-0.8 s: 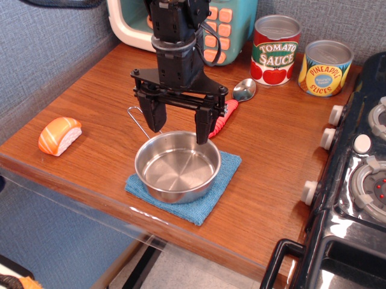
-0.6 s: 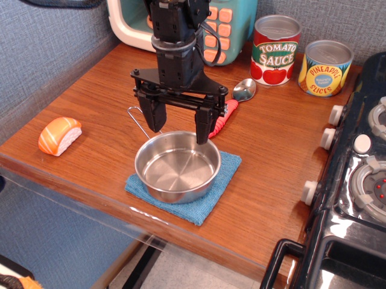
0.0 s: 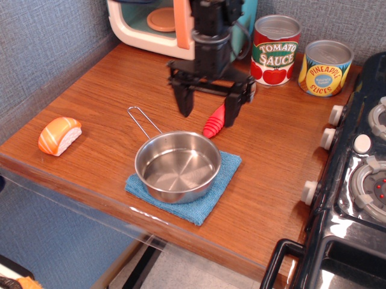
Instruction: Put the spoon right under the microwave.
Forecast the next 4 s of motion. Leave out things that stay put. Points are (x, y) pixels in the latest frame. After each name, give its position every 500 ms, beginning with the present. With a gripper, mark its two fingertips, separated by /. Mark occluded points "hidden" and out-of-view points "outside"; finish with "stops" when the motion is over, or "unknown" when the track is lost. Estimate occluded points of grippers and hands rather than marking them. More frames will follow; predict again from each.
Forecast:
spoon with red handle: (230, 108) (231, 108) (232, 112) (226, 100) (145, 54) (106, 69) (107, 85) stops
black robot gripper: (186, 116)/(229, 126) (203, 112)/(241, 122) (209, 118)/(237, 126) (208, 108)/(228, 114) (127, 63)/(148, 67) (88, 78)/(106, 82) (90, 93)/(106, 98) (74, 76)/(106, 82) (66, 69)/(103, 77)

